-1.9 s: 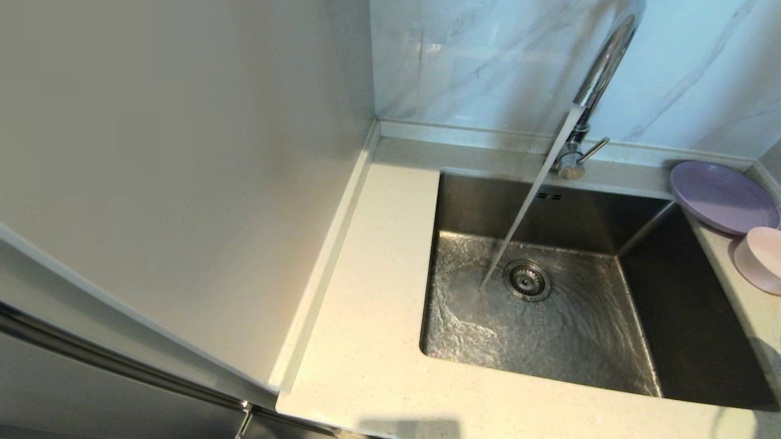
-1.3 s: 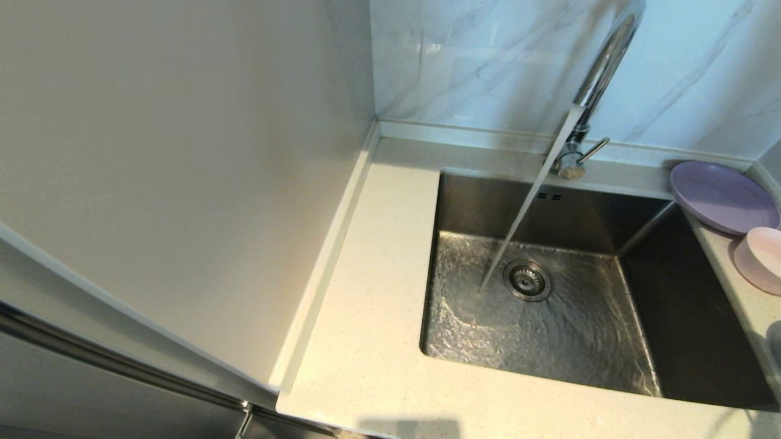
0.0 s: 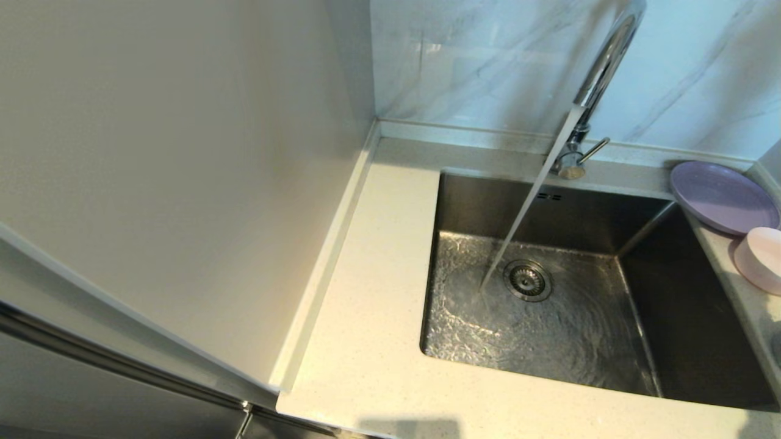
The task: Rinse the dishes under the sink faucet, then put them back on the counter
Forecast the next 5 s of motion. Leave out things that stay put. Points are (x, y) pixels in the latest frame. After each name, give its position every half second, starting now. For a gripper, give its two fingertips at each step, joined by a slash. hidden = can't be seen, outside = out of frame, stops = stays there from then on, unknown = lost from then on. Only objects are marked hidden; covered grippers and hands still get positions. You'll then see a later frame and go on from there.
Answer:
robot's right gripper: outside outside outside outside outside outside outside (776, 239)/(776, 240) (706, 245)/(706, 245) (659, 227)/(659, 228) (627, 176)/(628, 177)

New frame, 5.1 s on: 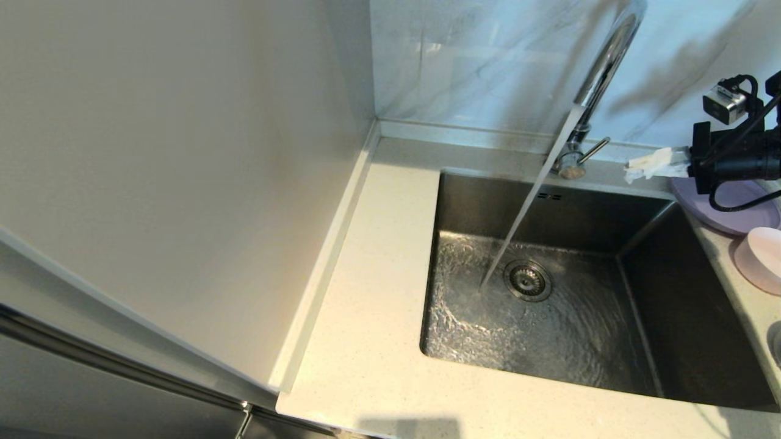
robot's right gripper: (626, 174)/(626, 174) (612, 176)/(613, 177) (603, 178)/(604, 178) (598, 165)/(598, 166) (597, 158)/(597, 158) (604, 135)/(604, 135) (611, 132)/(611, 133) (620, 147)/(621, 147) (620, 171)/(621, 172) (613, 158)/(614, 159) (598, 163)/(599, 164)

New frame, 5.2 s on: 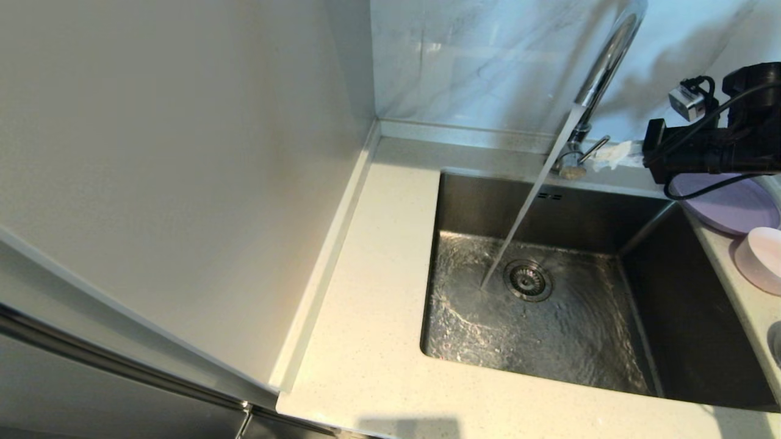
robot's right gripper: (596, 160)/(596, 161) (594, 150)/(594, 150) (602, 126)/(603, 126) (616, 113)/(616, 114) (686, 143)/(688, 143) outside outside outside outside outside outside

